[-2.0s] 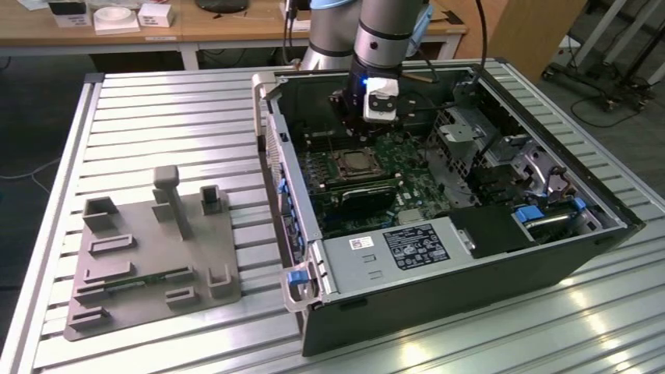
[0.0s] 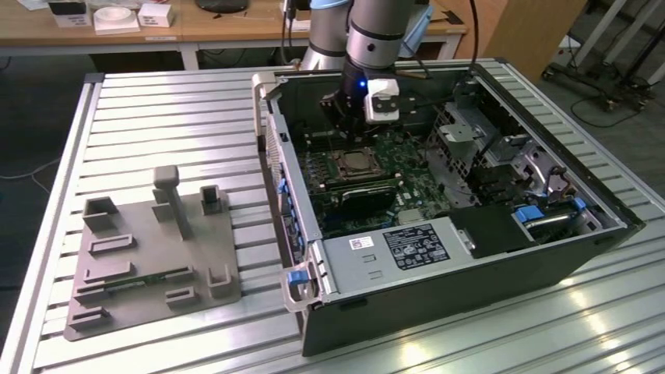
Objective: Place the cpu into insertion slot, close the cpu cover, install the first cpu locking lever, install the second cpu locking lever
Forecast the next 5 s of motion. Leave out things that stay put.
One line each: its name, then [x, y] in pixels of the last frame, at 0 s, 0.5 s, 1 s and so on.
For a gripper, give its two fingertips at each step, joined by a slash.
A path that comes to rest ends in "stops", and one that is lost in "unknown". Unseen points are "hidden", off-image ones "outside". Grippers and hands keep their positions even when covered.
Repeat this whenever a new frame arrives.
metal cpu locking lever: [347, 142] [346, 142] [346, 141] [346, 141] [345, 141] [343, 139] [341, 138] [339, 138] [337, 137] stops
gripper: [350, 149]/[350, 149] [349, 149]/[349, 149] [350, 148]/[350, 148] [350, 146]/[349, 146] [348, 145]/[348, 145] [346, 146]/[346, 146] [343, 146]/[343, 146] [343, 146]/[343, 146] [342, 147]/[342, 147] [340, 147]/[340, 147] [332, 148]/[332, 148]

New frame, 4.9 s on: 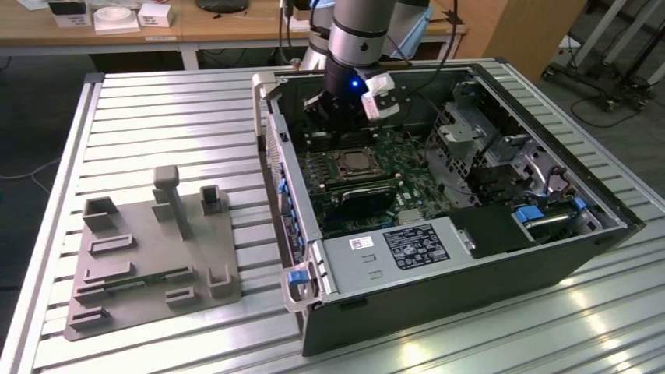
gripper: [334, 148]/[333, 148] [330, 148]/[330, 148] [330, 148]/[330, 148] [330, 147]/[330, 147] [330, 147]/[330, 147] [330, 147]/[330, 147] [331, 139]/[331, 139] [331, 137]/[331, 138] [331, 137]/[331, 137] stops

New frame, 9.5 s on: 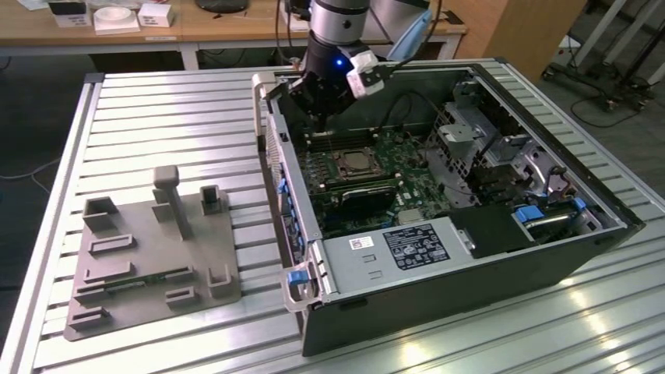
metal cpu locking lever: [324, 137] [326, 136] [329, 136] [332, 136] [341, 138] [347, 140] stops
gripper: [320, 131]/[320, 131] [321, 130]/[321, 130] [327, 129]/[327, 129] [331, 129]/[331, 129] [333, 129]/[333, 129] [334, 129]/[334, 129] [335, 129]/[335, 129] stops

